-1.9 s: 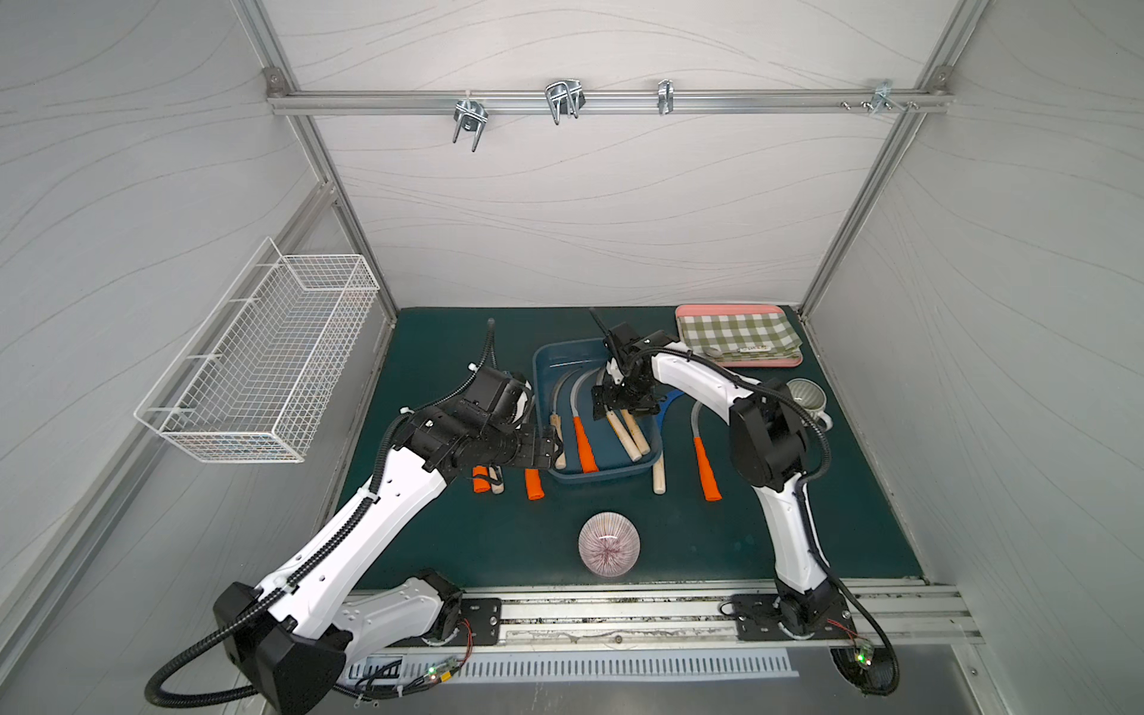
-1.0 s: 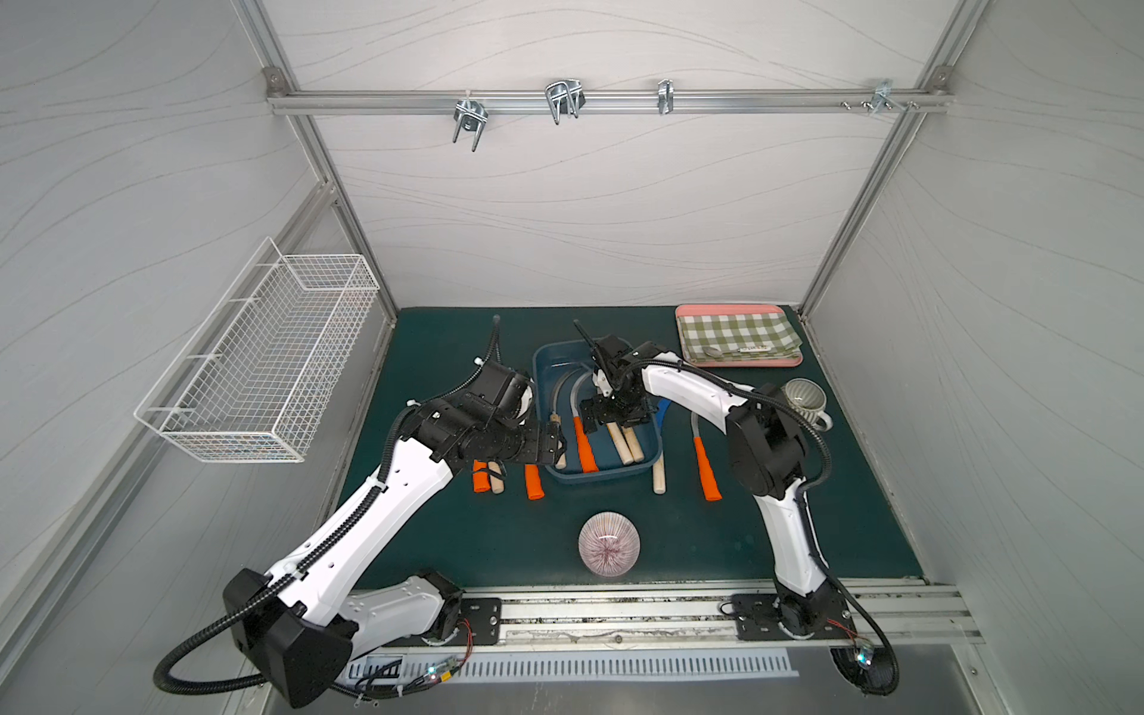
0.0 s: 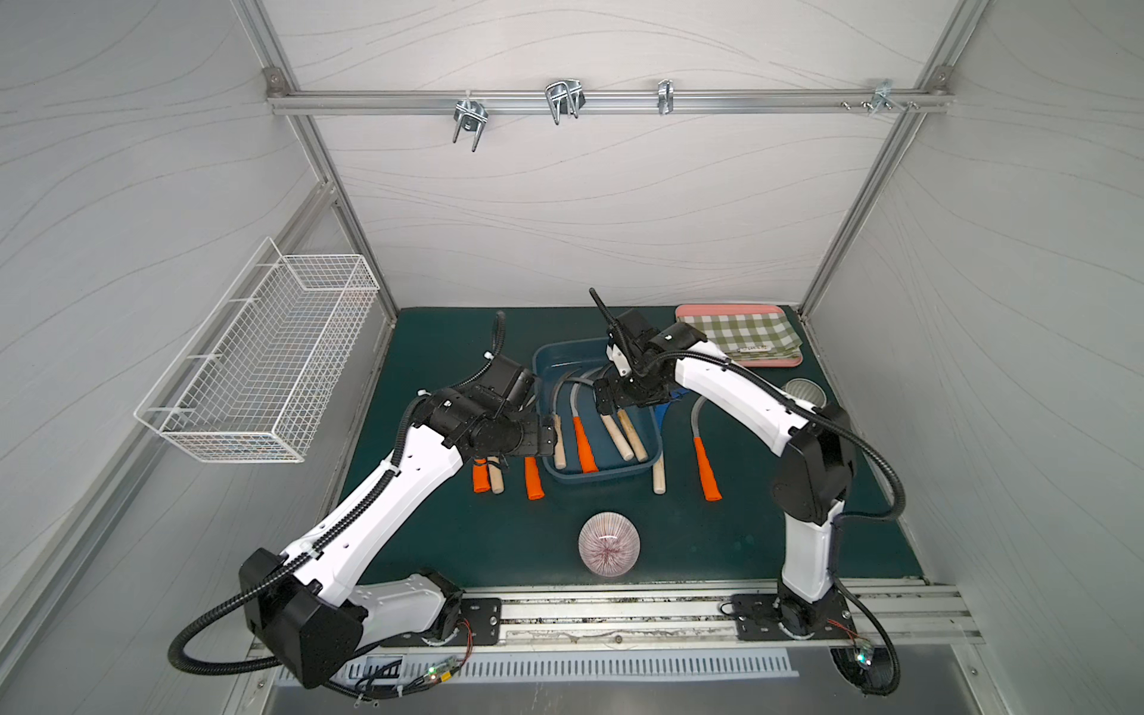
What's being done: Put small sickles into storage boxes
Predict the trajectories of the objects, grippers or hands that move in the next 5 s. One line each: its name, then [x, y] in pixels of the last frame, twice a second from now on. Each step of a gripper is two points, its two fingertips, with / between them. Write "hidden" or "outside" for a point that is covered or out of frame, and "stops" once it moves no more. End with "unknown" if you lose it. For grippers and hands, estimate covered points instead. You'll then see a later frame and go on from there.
wooden-handled sickle with grey blade: [497, 440] [497, 440] [497, 440] [497, 440] [497, 440] [498, 439] [500, 438] [499, 437] [497, 427] [499, 416] [524, 413]
left gripper: [547, 452]/[549, 433] [515, 463]/[534, 454] [505, 463]/[526, 458] [495, 463]/[517, 461] [492, 466]/[514, 464] [489, 471]/[509, 469] [493, 474]/[507, 472] [491, 473]/[506, 471] [488, 463]/[502, 461] [490, 454]/[504, 452] [517, 452]/[531, 450]
right gripper: [599, 409]/[624, 408] [597, 431]/[620, 429] [609, 460]/[631, 467] [620, 490]/[642, 506] [621, 491]/[642, 507] [621, 493]/[642, 509] [616, 493]/[638, 509] [613, 488]/[634, 504] [611, 484]/[633, 500] [611, 477]/[633, 495] [617, 461]/[636, 481]

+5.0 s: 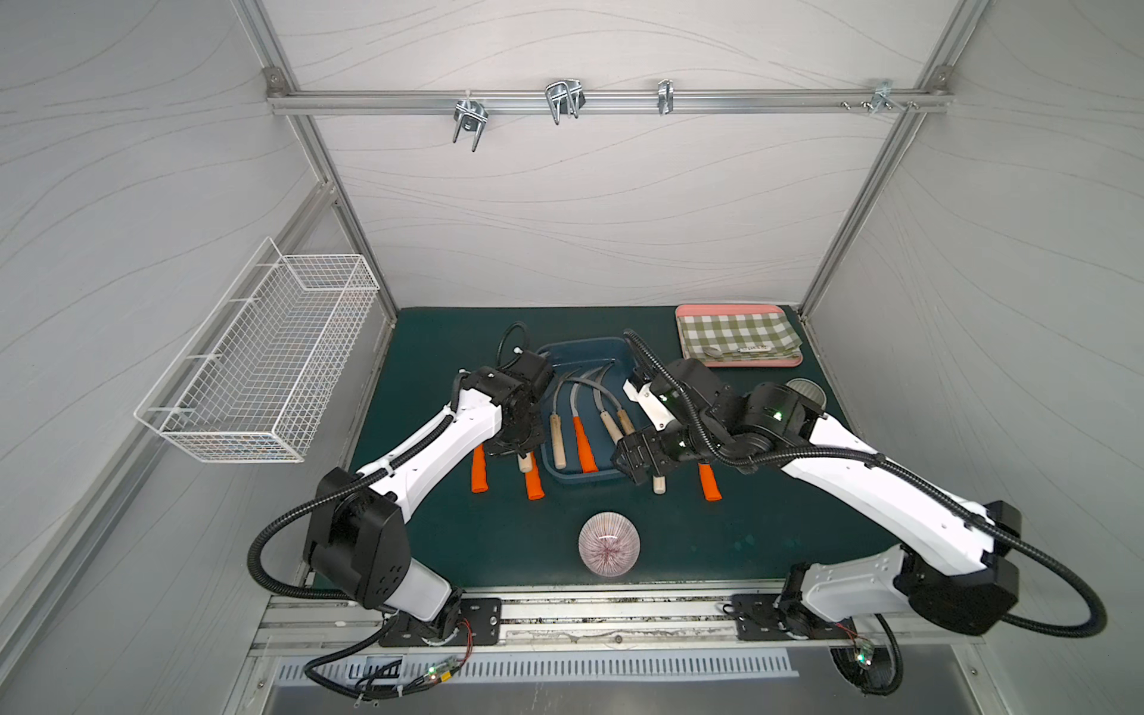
wooden-handled sickle with grey blade: [524, 413] [546, 410] [559, 409] [570, 412] stops
left gripper: [517, 452]/[531, 450] [536, 445]/[550, 443] [548, 440]/[562, 438] [558, 440]/[572, 438] [560, 439]/[580, 437] [558, 428]/[584, 427] [552, 434]/[579, 432] [535, 458]/[559, 455] [500, 466]/[523, 462] [470, 476]/[498, 471] [466, 480]/[494, 476]
right gripper: [617, 461]/[636, 481] [630, 445]/[647, 466] [637, 440]/[653, 461] [642, 440]/[658, 461] [643, 441]/[660, 462] [640, 445]/[656, 467] [618, 469]/[638, 490] [600, 497]/[621, 517] [589, 508]/[612, 529] [582, 503]/[605, 523] [583, 499]/[606, 518]

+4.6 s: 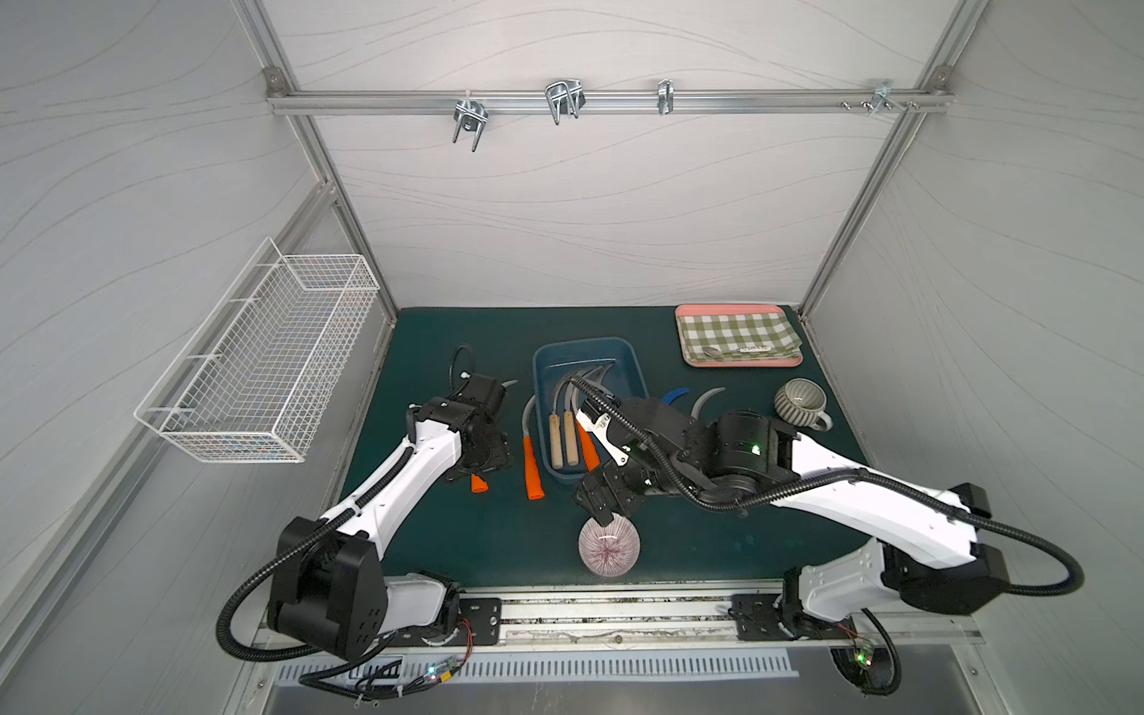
orange-handled sickle: [486, 440] [486, 440] [486, 440] [488, 436] [490, 433] [490, 432] [490, 424] [494, 415] [511, 408] [532, 404] [562, 404]
left gripper: [467, 477]/[495, 472] [466, 480]/[493, 476] [465, 482]/[492, 481] [476, 480]/[493, 478] [483, 477]/[499, 474] [483, 476]/[499, 472] [483, 467]/[499, 464] [486, 459]/[502, 456] [502, 457]/[518, 454] [522, 455]/[538, 452] [549, 452]/[565, 450]
right gripper: [581, 502]/[604, 522] [584, 498]/[606, 518] [586, 494]/[608, 513] [587, 493]/[608, 512] [588, 488]/[610, 507] [588, 486]/[609, 506] [587, 484]/[608, 504] [587, 483]/[609, 502] [596, 482]/[618, 502] [610, 478]/[632, 498] [629, 461]/[649, 482]

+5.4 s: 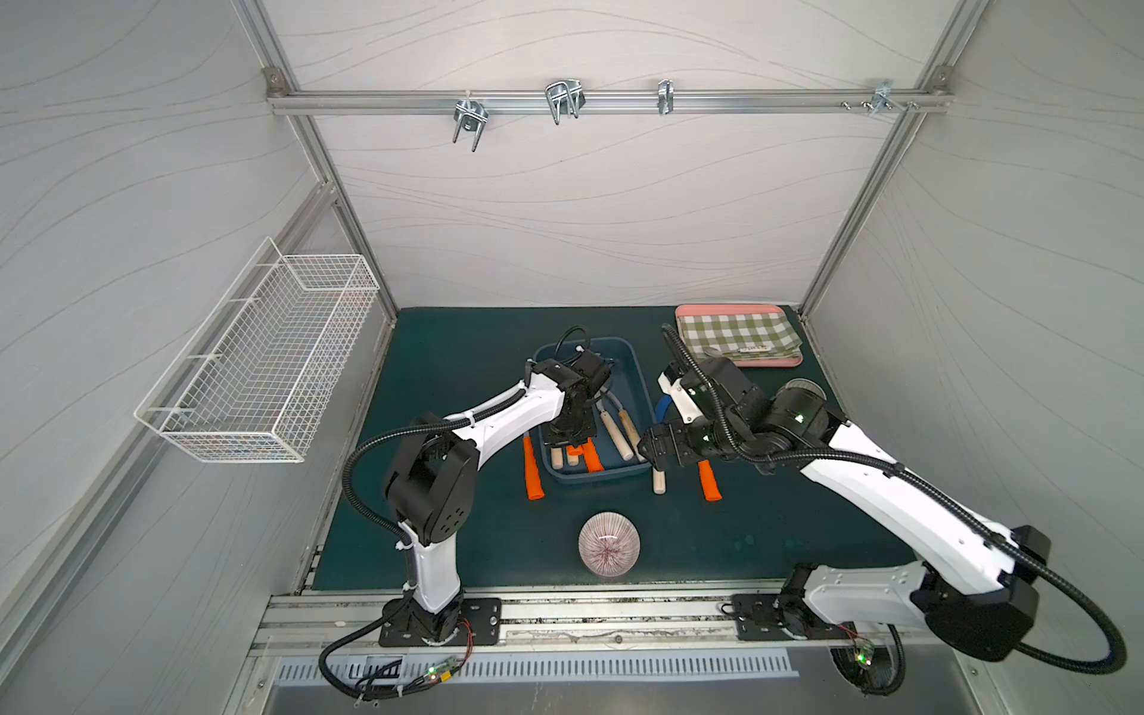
orange-handled sickle: [577, 404] [593, 407] [599, 414] stops
left gripper: [565, 447]/[581, 445] [582, 444]/[599, 442] [588, 444]/[608, 440] [587, 437]/[614, 432] [584, 440]/[607, 433] [581, 468]/[588, 443] [575, 490]/[577, 464] [567, 506]/[569, 477] [559, 512]/[561, 483] stops
right gripper: [642, 447]/[660, 468] [647, 449]/[665, 470] [649, 450]/[667, 472] [649, 452]/[667, 473] [651, 458]/[669, 476] [663, 468]/[679, 481] [689, 476]/[711, 483] [700, 481]/[724, 484] stops

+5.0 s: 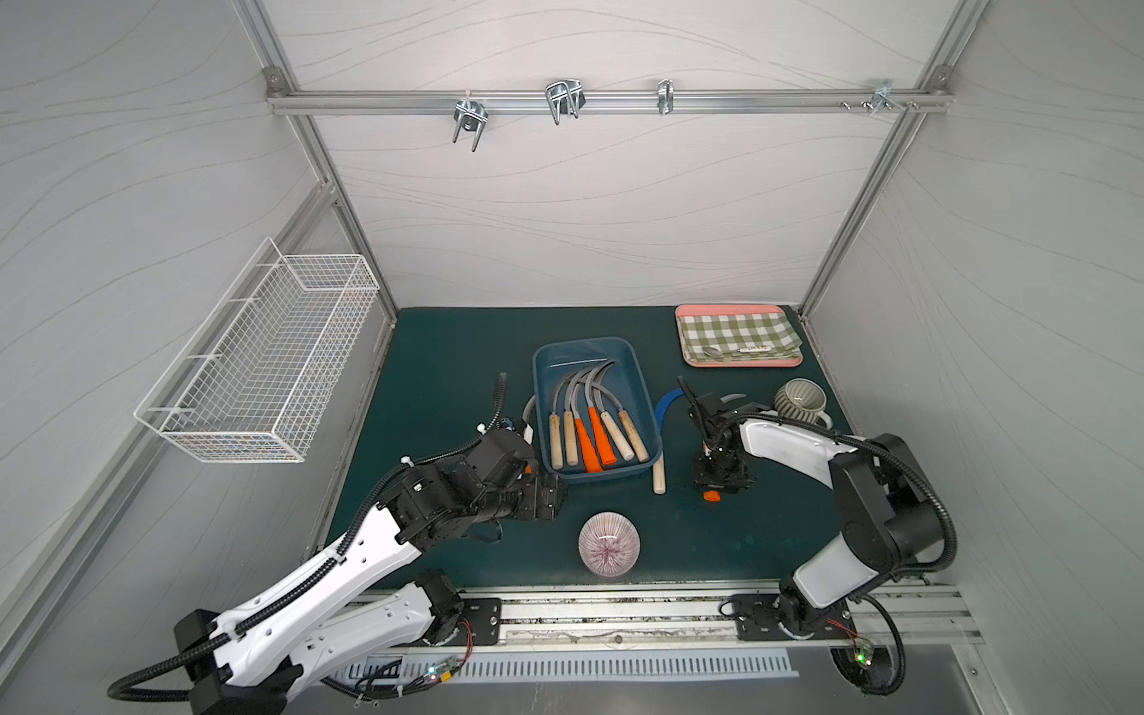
orange-handled sickle: [717, 447] [716, 438] [701, 415] [662, 394] [624, 395] [601, 400] [594, 409] [588, 417] stops
left gripper: [554, 517]/[556, 488] [560, 510]/[562, 482] [564, 504]/[565, 475] [559, 495]/[562, 465] [543, 490]/[545, 459] [528, 485]/[528, 453] [520, 488]/[520, 456] [514, 490]/[514, 458] [526, 489]/[526, 458] [555, 487]/[557, 458] [577, 488]/[581, 459]
right gripper: [704, 488]/[720, 488] [707, 483]/[723, 483] [696, 466]/[712, 465] [660, 451]/[676, 448] [625, 445]/[641, 442] [604, 445]/[620, 441] [594, 449]/[611, 445] [585, 451]/[604, 447] [583, 446]/[609, 442] [611, 448]/[633, 452] [635, 472]/[656, 477]

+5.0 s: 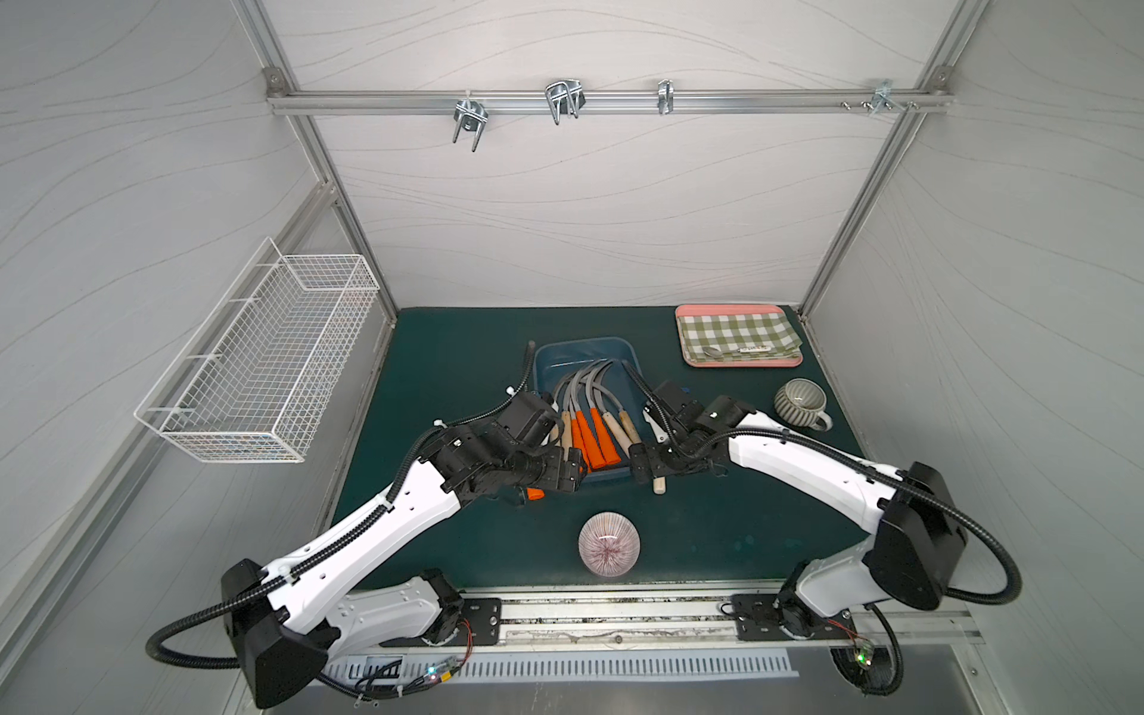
wooden-handled sickle with blue blade: [663, 440] [663, 440] [663, 440] [665, 438] [663, 436] [674, 435] [676, 424] [668, 400] [645, 380] [620, 388] [611, 404]
left gripper: [577, 488]/[581, 459] [586, 491]/[590, 462] [590, 492]/[593, 463] [590, 492]/[594, 463] [588, 492]/[592, 463] [590, 489]/[593, 460] [593, 479]/[596, 449] [590, 467]/[593, 438] [579, 451]/[582, 423] [561, 449]/[563, 423] [552, 459]/[554, 434]
right gripper: [635, 472]/[656, 477] [646, 482]/[668, 486] [652, 484]/[672, 487] [656, 486]/[674, 486] [661, 484]/[677, 484] [669, 483]/[685, 483] [673, 474]/[689, 473] [669, 455]/[685, 453] [649, 435]/[665, 432] [625, 435]/[641, 431] [615, 443]/[631, 440]

